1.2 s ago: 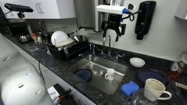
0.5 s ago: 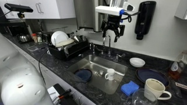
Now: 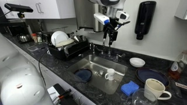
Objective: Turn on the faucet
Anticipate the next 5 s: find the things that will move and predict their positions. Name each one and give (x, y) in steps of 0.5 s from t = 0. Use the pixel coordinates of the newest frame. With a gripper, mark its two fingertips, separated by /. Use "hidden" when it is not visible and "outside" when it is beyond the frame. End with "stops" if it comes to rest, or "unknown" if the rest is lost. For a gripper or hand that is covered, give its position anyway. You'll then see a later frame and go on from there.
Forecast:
gripper: (111, 45)/(105, 39) (108, 44)/(107, 38) (113, 44)/(113, 37) (113, 45)/(113, 38) (114, 50)/(115, 43) (118, 53)/(120, 46) (120, 54)/(123, 48) (120, 55)/(124, 51) (120, 58)/(125, 53) (118, 59)/(123, 56) (116, 61)/(119, 59)

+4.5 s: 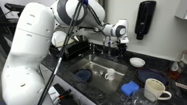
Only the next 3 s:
chrome faucet handle: (121, 56) (120, 56) (119, 57) (119, 57) (119, 57) (119, 57) (117, 57)
gripper: (118, 59)/(123, 56) (116, 61)/(119, 59) (116, 60)/(120, 57) (119, 57)/(123, 53) (119, 58)/(123, 55) (117, 60)/(121, 56) (115, 60)/(117, 57)

